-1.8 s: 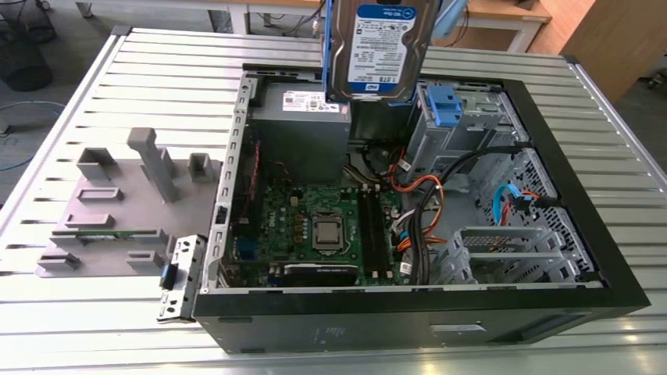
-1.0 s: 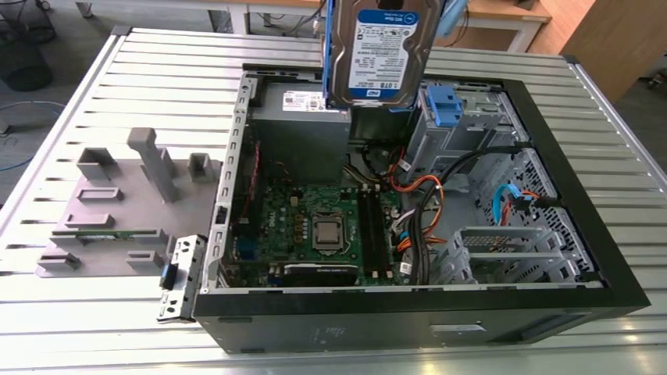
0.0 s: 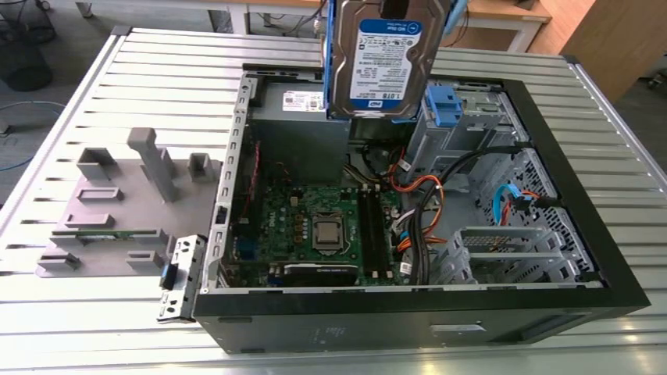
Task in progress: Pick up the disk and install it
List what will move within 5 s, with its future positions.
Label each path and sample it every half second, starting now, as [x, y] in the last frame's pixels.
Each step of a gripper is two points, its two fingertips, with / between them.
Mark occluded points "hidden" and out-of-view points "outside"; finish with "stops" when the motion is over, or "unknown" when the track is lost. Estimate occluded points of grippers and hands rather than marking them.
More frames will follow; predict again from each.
hard drive in blue caddy: [385, 54] [385, 59] [386, 63] [388, 68] [389, 73] [391, 77] [392, 81] [394, 86] [395, 92] [397, 99] [399, 105]
gripper: [386, 2]/[390, 14] [387, 6]/[391, 19] [388, 11]/[393, 24] [389, 15]/[394, 29] [390, 20]/[396, 33] [392, 24]/[397, 38] [393, 28]/[398, 42] [394, 32]/[399, 47] [395, 38]/[401, 53] [397, 44]/[403, 59] [399, 50]/[405, 66]

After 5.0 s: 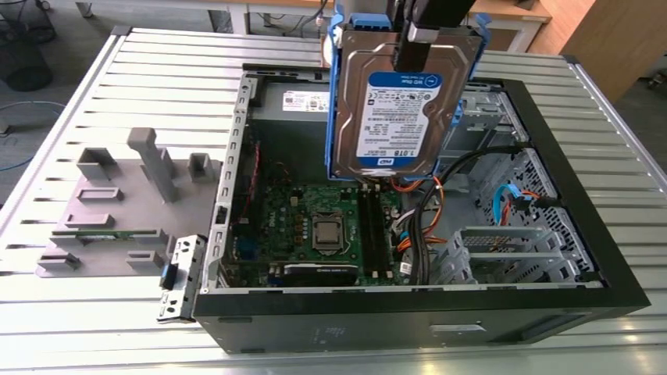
hard drive in blue caddy: [399, 105] [400, 107] [401, 108] [400, 105] [398, 102] [399, 105] [400, 109] [401, 114] [402, 119] [403, 122] [403, 124]
gripper: [399, 50]/[405, 66] [400, 54]/[406, 71] [400, 54]/[406, 71] [398, 48]/[404, 66] [399, 49]/[404, 68] [399, 50]/[404, 68] [399, 52]/[405, 71] [401, 59]/[407, 78] [403, 66]/[409, 86] [404, 71]/[410, 92] [404, 72]/[411, 93]

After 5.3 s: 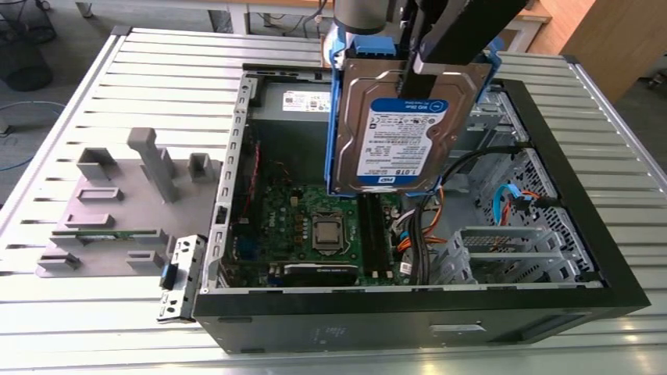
hard drive in blue caddy: [403, 126] [399, 125] [396, 126] [397, 129] [397, 132] [398, 135] [402, 137] [411, 138] [421, 140] [440, 141] [453, 142]
gripper: [403, 72]/[409, 94] [398, 72]/[404, 93] [398, 73]/[404, 94] [397, 78]/[403, 100] [397, 83]/[403, 104] [398, 87]/[404, 109] [401, 89]/[407, 111] [412, 91]/[418, 113] [427, 93]/[435, 114] [445, 94]/[454, 116] [460, 95]/[470, 117]

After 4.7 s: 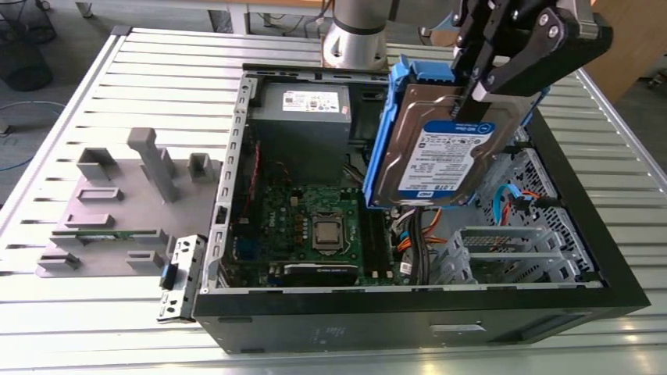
hard drive in blue caddy: [448, 142] [456, 142] [461, 144] [462, 147] [463, 151] [463, 154] [464, 157] [465, 160] [465, 163] [465, 166] [468, 169]
gripper: [452, 95]/[461, 116] [465, 96]/[474, 117] [467, 96]/[476, 118] [468, 100]/[478, 122] [471, 105]/[481, 128] [472, 109]/[482, 133] [472, 108]/[482, 132] [472, 110]/[482, 134] [472, 114]/[483, 139] [474, 120]/[484, 144] [475, 124]/[485, 149]

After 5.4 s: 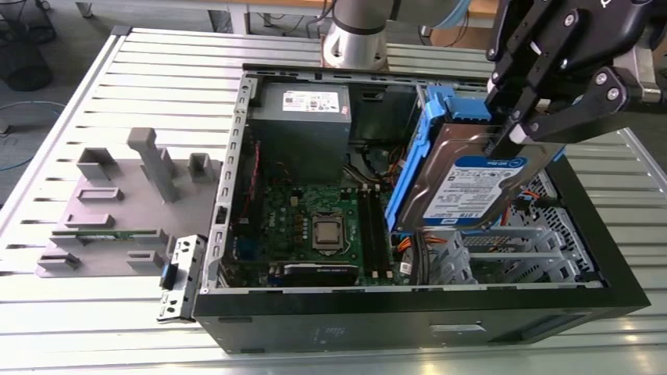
hard drive in blue caddy: [475, 172] [484, 173] [491, 176] [496, 178] [506, 180] [515, 182] [526, 183] [537, 184] [545, 186] [552, 187] [557, 188]
gripper: [484, 127]/[495, 152] [495, 129]/[506, 153] [503, 131]/[515, 155] [508, 135]/[520, 159] [517, 137]/[529, 161] [527, 139]/[540, 163] [540, 140]/[553, 165] [552, 142]/[566, 166] [562, 144]/[577, 168] [570, 146]/[585, 169] [574, 147]/[589, 171]

